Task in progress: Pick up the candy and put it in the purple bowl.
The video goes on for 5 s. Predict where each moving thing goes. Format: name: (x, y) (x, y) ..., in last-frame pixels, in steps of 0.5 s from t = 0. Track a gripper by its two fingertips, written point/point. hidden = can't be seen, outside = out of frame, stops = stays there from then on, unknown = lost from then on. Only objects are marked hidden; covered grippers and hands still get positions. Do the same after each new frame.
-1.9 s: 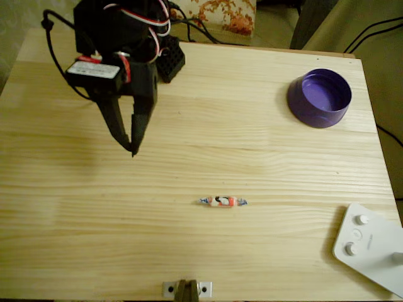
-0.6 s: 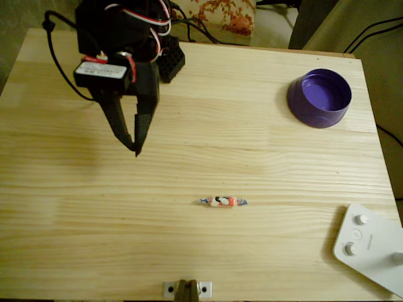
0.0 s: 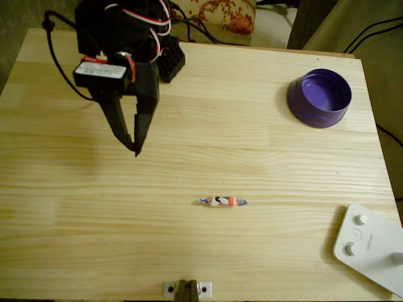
gripper: (130, 156)/(130, 156) (129, 156)/(129, 156) (151, 154)/(151, 154) (212, 180)/(212, 180) (238, 194)/(238, 194) (229, 198)/(238, 182) (244, 192)/(252, 172) (231, 197)/(236, 177) (222, 194)/(228, 175) (224, 199)/(228, 185) (223, 203)/(225, 195)

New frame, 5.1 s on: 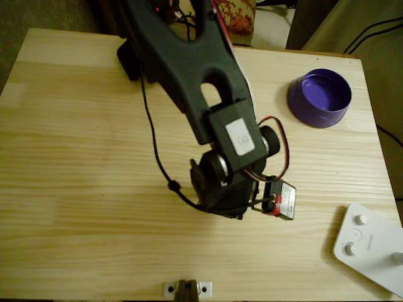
wrapped candy: hidden hidden (227, 181) (296, 67) (318, 49) (326, 66) (338, 74) (335, 83) (320, 95) (324, 97) (325, 98)
gripper: (222, 203)/(225, 195) (213, 220)/(221, 212) (222, 183)/(231, 175) (296, 74)/(298, 65) (315, 62)/(314, 54) (327, 72)/(324, 65) (343, 80)/(340, 74) (344, 82)/(340, 74) (341, 85)/(337, 75) (345, 79)/(345, 79) (290, 103)/(290, 103)

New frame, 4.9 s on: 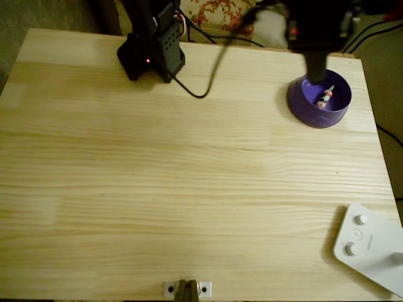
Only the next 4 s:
gripper: (307, 94)/(307, 94) (173, 125)/(173, 125) (129, 141)/(129, 141) (131, 145)/(131, 145) stops

